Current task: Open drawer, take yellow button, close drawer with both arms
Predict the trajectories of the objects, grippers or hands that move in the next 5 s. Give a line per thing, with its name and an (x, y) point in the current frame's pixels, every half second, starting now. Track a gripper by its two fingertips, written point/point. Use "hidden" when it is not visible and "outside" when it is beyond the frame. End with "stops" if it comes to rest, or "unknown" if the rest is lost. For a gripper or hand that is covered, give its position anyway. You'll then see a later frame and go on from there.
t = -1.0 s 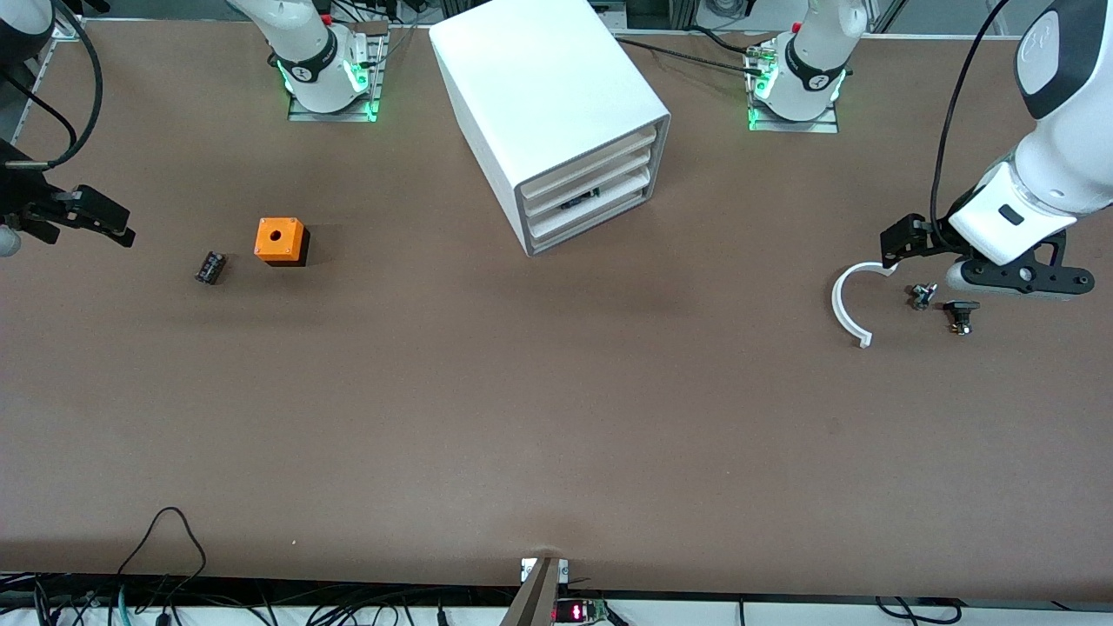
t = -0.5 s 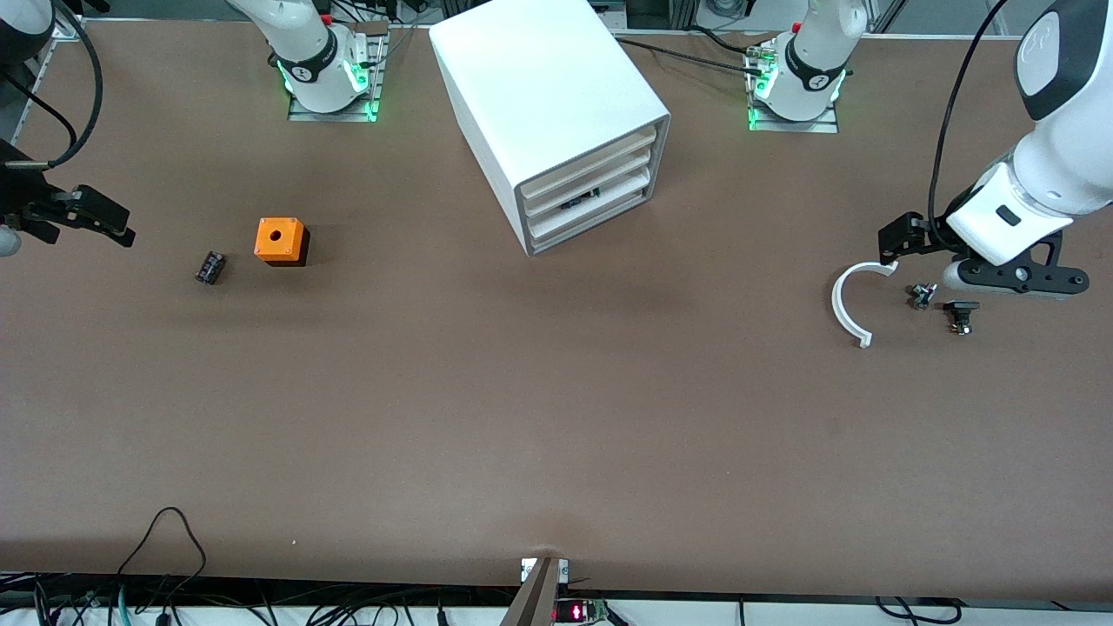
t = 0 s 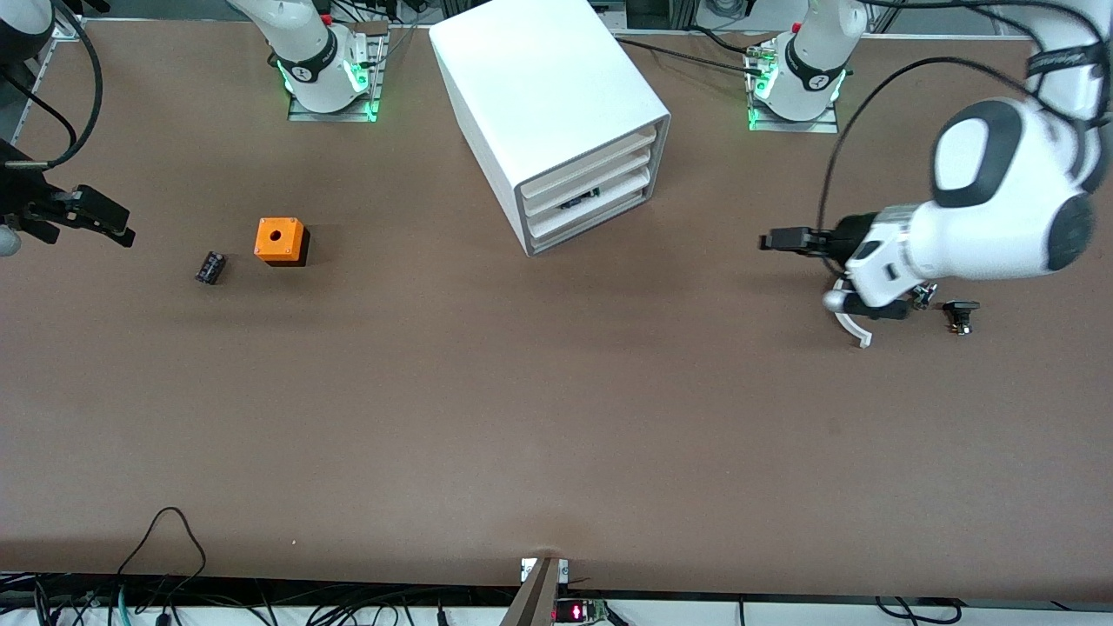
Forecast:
white drawer: (563, 108) (563, 108) (563, 108) (563, 108) (585, 143) (612, 192) stops
robot's left gripper: (766, 244)/(809, 252) (646, 175)/(684, 189) (623, 152)/(655, 166) (614, 141)/(641, 154) (634, 177)/(645, 182) (667, 226)/(679, 232) (721, 261)/(759, 279) (859, 270)/(922, 292) (900, 268)/(965, 279) (899, 273)/(965, 281) (911, 278)/(977, 285)
robot's right gripper: (58, 237)/(128, 241) (57, 238)/(127, 241) (73, 248)/(141, 251) (82, 253)/(150, 255) (100, 256)/(163, 257) (144, 266)/(207, 258) (287, 301)/(347, 272) (489, 277)/(522, 226) (573, 269)/(578, 216) (590, 250)/(581, 200) (605, 238)/(594, 190)

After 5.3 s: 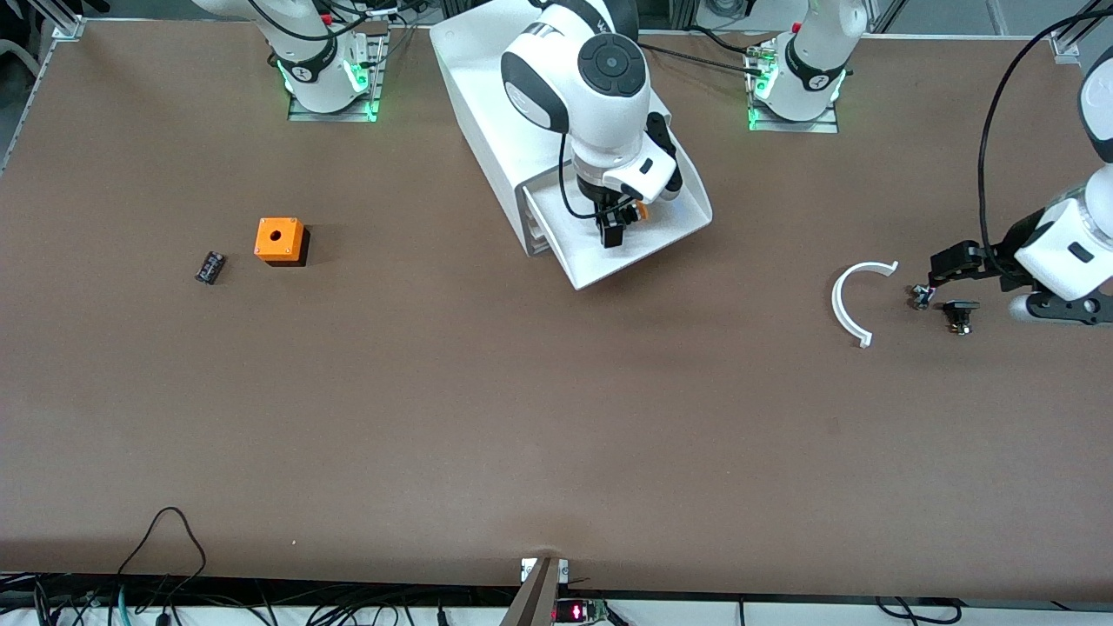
white drawer: (614, 198) (614, 198) (614, 198) (614, 198) (614, 198) (614, 198) (614, 198) (600, 176) (577, 135) (568, 117) (564, 110)
yellow push button: (623, 217) (623, 217) (623, 217) (627, 211) (558, 243) (381, 322) hidden (252, 339) stops
robot's left gripper: (931, 281)/(997, 286) (950, 282)/(1015, 284) (947, 282)/(1012, 284) (944, 282)/(1009, 282) (924, 283)/(987, 278) (815, 307)/(869, 294) (715, 306)/(761, 291) (645, 262)/(690, 248) (603, 208)/(647, 197) (593, 195)/(638, 186) (704, 286)/(749, 278)
robot's right gripper: (605, 242)/(594, 194) (612, 245)/(601, 201) (614, 236)/(607, 208) (618, 227)/(614, 207) (569, 245)/(574, 224) (347, 334)/(371, 317) (270, 343)/(294, 337) (240, 341)/(262, 338) (235, 329)/(260, 325) (219, 328)/(267, 322) (197, 327)/(250, 321)

